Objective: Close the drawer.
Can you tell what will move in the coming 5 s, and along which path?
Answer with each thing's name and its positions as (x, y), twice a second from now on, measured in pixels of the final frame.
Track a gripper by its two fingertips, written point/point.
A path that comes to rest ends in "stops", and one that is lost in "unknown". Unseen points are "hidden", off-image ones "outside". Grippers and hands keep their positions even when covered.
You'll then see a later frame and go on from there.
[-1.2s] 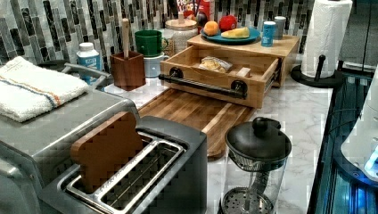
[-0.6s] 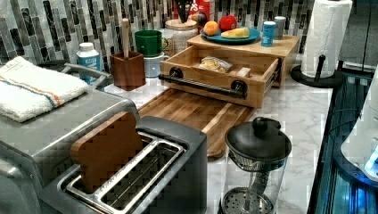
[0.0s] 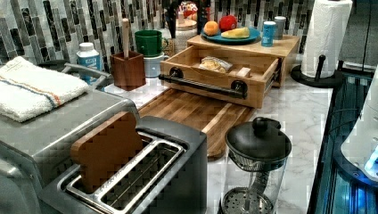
wooden drawer with black handle: (219, 76) (219, 76) (219, 76) (219, 76) (219, 76) (220, 75) (221, 74) (225, 69) (234, 62) (239, 58) (240, 57)
black robot gripper: (173, 34)/(199, 32) (191, 64)/(202, 59) (187, 75)/(190, 71) (180, 86)/(182, 82) (188, 96)/(189, 92) (195, 98)/(196, 94) (193, 94)/(194, 91) (195, 89)/(197, 86) (209, 78)/(210, 75) (216, 72)/(217, 69) (216, 71)/(217, 68)

